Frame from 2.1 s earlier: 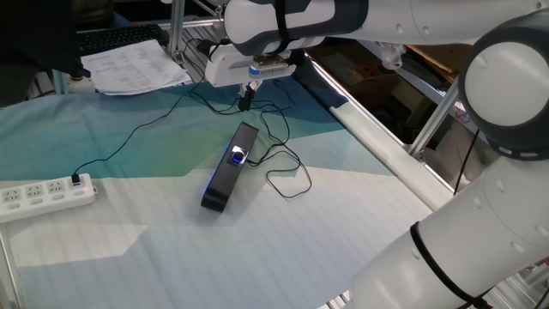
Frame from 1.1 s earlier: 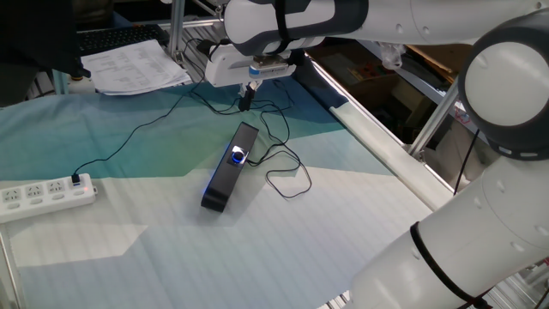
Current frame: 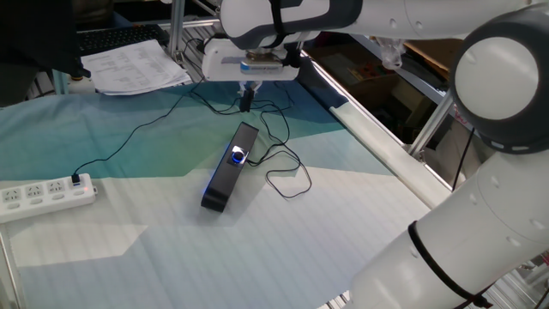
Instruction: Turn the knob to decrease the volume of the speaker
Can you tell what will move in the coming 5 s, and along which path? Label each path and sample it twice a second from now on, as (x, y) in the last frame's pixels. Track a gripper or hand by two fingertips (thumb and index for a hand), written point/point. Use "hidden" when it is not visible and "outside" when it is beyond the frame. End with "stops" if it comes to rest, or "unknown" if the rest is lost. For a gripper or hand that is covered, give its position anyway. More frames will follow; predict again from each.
black speaker with blue-lit knob: (230, 167) (230, 167) (230, 167) (232, 167) (236, 165) (243, 164) (269, 160) stops
human hand: outside outside outside outside outside (241, 195)/(253, 201) (297, 189)/(302, 195) (217, 189)/(247, 205) outside outside outside
gripper: (245, 111)/(245, 111) (245, 111)/(245, 111) (245, 110)/(245, 110) (246, 108)/(246, 108) (250, 107)/(250, 107) (251, 110)/(251, 110) (251, 109)/(251, 109) (251, 109)/(250, 109) (256, 110)/(256, 110) (267, 117)/(267, 117) (265, 125)/(265, 125)

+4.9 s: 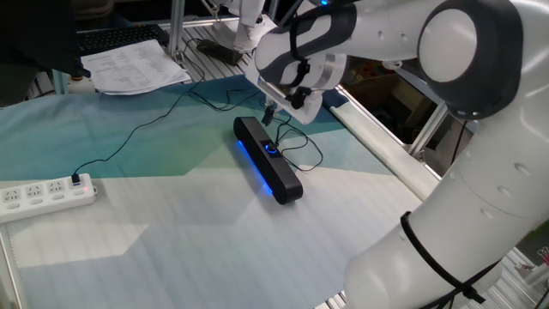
gripper: (265, 124)/(265, 124) (264, 131)/(264, 131) (265, 134)/(265, 133) (265, 134)/(265, 134) (265, 134)/(265, 134) (271, 134)/(271, 134) (274, 136)/(274, 136) (277, 140)/(277, 140) (279, 143)/(279, 143) stops

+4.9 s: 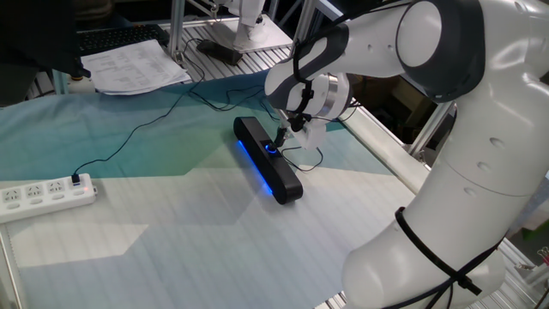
gripper: (277, 145)/(277, 145) (276, 147)/(276, 147) (276, 147)/(276, 147) (276, 147)/(276, 147) (276, 147)/(276, 147) (276, 147)/(276, 147) (281, 154)/(271, 141) (283, 160)/(267, 139) stops

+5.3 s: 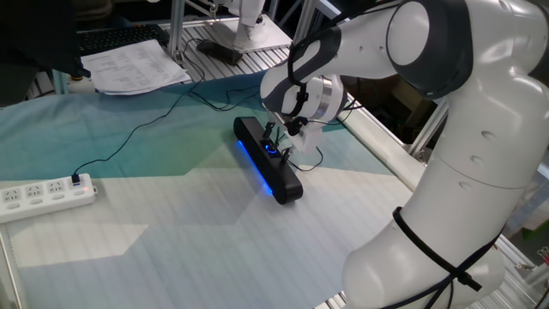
gripper: (282, 161)/(266, 140) (282, 161)/(266, 140) (282, 161)/(266, 140) (282, 161)/(266, 140) (276, 151)/(273, 148) stops

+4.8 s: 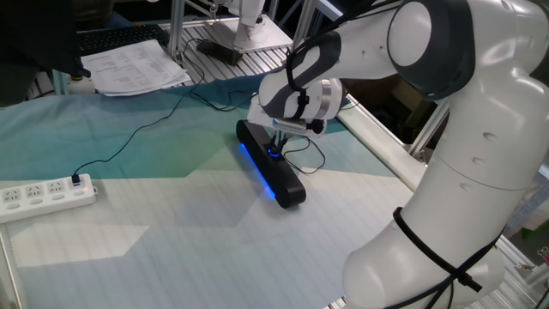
gripper: (277, 151)/(272, 149) (277, 151)/(272, 150) (277, 150)/(272, 151) (277, 151)/(272, 151) (277, 151)/(272, 151) (277, 150)/(272, 151) (277, 150)/(272, 151) (277, 150)/(272, 151) (288, 149)/(261, 151) (293, 138)/(266, 140) (293, 136)/(265, 138)

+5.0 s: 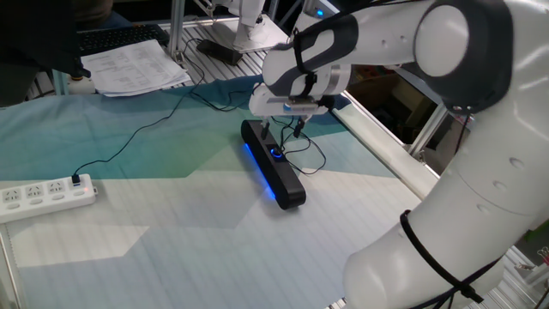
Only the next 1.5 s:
gripper: (293, 137)/(265, 139) (292, 128)/(262, 129) (291, 124)/(260, 125) (292, 118)/(261, 119)

